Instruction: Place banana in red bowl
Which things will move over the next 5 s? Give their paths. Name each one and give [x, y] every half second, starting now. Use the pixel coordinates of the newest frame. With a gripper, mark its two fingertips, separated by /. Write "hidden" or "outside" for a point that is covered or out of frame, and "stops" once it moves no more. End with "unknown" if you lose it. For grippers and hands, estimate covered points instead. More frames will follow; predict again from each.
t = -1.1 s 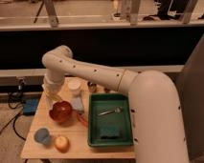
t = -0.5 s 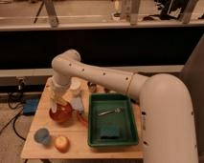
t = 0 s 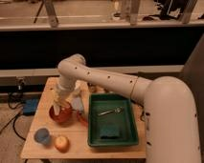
yellow banana: [60, 100] [59, 102] [57, 104] [57, 105] [57, 105] [57, 106] stops
robot's right gripper: [59, 102]/[57, 103] [58, 104]/[56, 105] [57, 106]/[55, 106] [57, 107]/[55, 107] [57, 107]/[55, 108] [56, 108]/[55, 108] stops

